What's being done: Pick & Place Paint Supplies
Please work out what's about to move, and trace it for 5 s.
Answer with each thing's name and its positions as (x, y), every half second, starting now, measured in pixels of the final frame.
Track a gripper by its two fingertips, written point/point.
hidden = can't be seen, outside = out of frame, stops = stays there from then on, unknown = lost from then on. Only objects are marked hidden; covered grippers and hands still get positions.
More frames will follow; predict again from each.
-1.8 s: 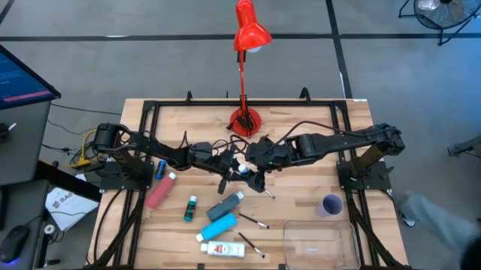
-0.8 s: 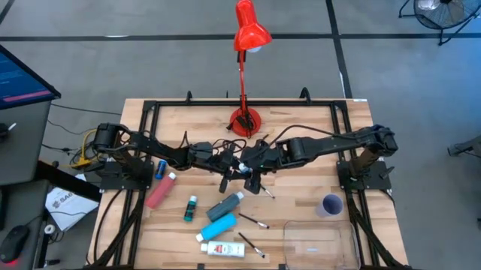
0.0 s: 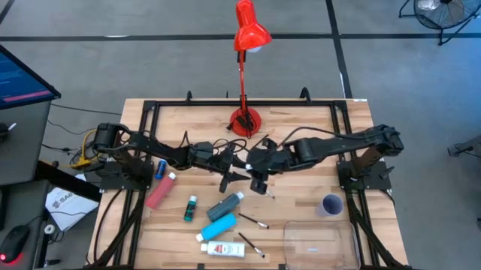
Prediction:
small light blue paint bottle: (249, 170) (265, 178) (277, 192) (286, 208) (292, 221) (300, 232) (302, 237) (296, 232) (293, 231) stops
robot's left gripper: (252, 170)/(250, 178) (252, 160)/(250, 175) (253, 158)/(251, 173) (253, 163)/(252, 178) (251, 173)/(252, 188) (246, 184)/(247, 200) (254, 190)/(255, 205) stops
robot's right gripper: (247, 171)/(248, 165) (263, 176)/(266, 171) (275, 194)/(277, 188) (284, 208)/(286, 202) (290, 223)/(291, 216) (300, 235)/(301, 228) (301, 239)/(301, 232) (295, 233)/(296, 227) (292, 232)/(293, 226) stops

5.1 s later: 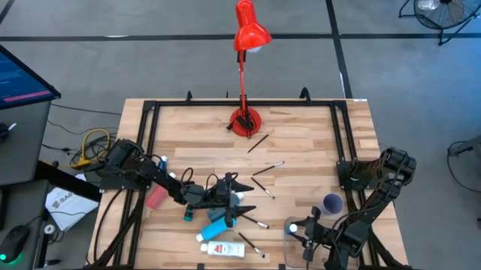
robot's left gripper: (254, 190)/(255, 206) (255, 190)/(256, 206) (255, 190)/(256, 206) (255, 191)/(255, 208) (256, 196)/(254, 213) (255, 194)/(255, 211) (255, 194)/(255, 211) (255, 195)/(255, 211) (255, 195)/(255, 211) (255, 195)/(255, 211) (246, 175)/(250, 190)
robot's right gripper: (289, 233)/(291, 224) (290, 235)/(292, 223) (291, 237)/(294, 224) (292, 239)/(294, 226) (286, 243)/(287, 229) (279, 245)/(279, 232) (274, 257)/(271, 243) outside/(267, 257) (275, 264)/(269, 251) (280, 233)/(276, 219) (288, 213)/(285, 199)

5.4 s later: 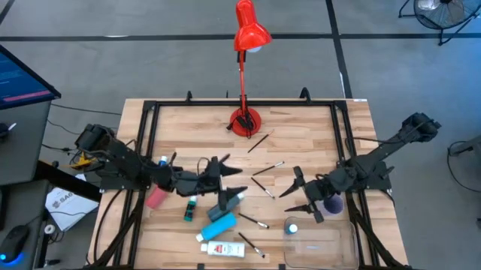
pink paint bottle: (160, 191) (160, 191) (160, 191) (160, 191) (160, 191) (160, 191) (160, 191) (160, 191) (160, 191) (161, 191) (166, 200)
robot's left gripper: (243, 173)/(247, 188) (246, 166)/(250, 181) (231, 185)/(235, 198) (224, 193)/(227, 202) (200, 180)/(206, 186) (192, 163)/(197, 166) (171, 152)/(175, 154) (160, 159)/(169, 162) (161, 161)/(170, 164) (162, 164)/(171, 167) (170, 167)/(174, 168)
robot's right gripper: (285, 212)/(280, 199) (275, 193)/(270, 181) (278, 188)/(271, 176) (272, 173)/(267, 162) stops

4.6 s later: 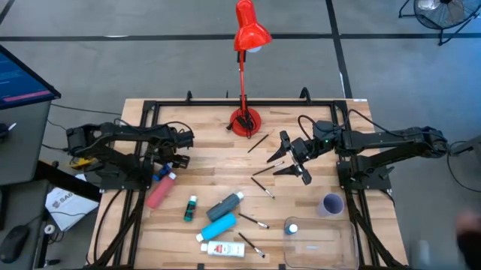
small dark blue paint bottle: (163, 172) (170, 173) (180, 169) (191, 164) (191, 164) (192, 164) (192, 164) (191, 163) (192, 163) (195, 161) (203, 163)
pink paint bottle: (161, 191) (166, 200) (166, 200) (162, 191) stops
robot's left gripper: (165, 165)/(174, 167) (171, 166)/(174, 168) (185, 159)/(188, 160) (193, 155)/(197, 155) (191, 153)/(198, 155) (188, 163)/(195, 166) (183, 168)/(191, 170) (182, 169)/(189, 172) (185, 169)/(190, 171) (186, 168)/(189, 170) (196, 167)/(199, 169)

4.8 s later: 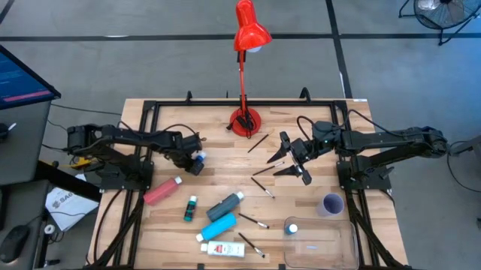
small dark blue paint bottle: (198, 160) (211, 166) (224, 172) (232, 177) (234, 174) (239, 174) (244, 178) (244, 177) (244, 176) (244, 178) (250, 177)
robot's left gripper: (190, 169)/(193, 170) (206, 163)/(209, 165) (234, 166)/(235, 169) (236, 181)/(235, 185) (238, 177)/(238, 181) (243, 180)/(243, 184) stops
robot's right gripper: (273, 174)/(267, 163) (273, 175)/(267, 163) (281, 174)/(276, 163) (272, 186)/(265, 175) (247, 177)/(244, 163) (245, 180)/(241, 163) (247, 188)/(243, 170) (245, 185)/(242, 168) (242, 187)/(238, 170) (243, 185)/(241, 171) (243, 180)/(242, 173)

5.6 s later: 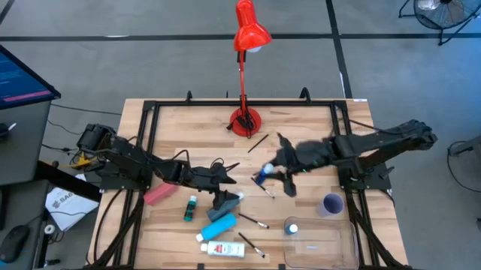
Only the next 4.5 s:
small dark blue paint bottle: (263, 175) (281, 208) (298, 241) (303, 244) (302, 242) (301, 242) (298, 240) (293, 240) stops
robot's left gripper: (237, 183)/(239, 195) (237, 182)/(240, 194) (233, 188)/(237, 200) (234, 196)/(238, 208) stops
robot's right gripper: (264, 177)/(263, 169) (288, 213)/(288, 204) (299, 246)/(298, 237) (302, 248)/(303, 239) (300, 245)/(301, 237) (299, 246)/(300, 238) (294, 244)/(295, 236) (291, 243)/(292, 235) stops

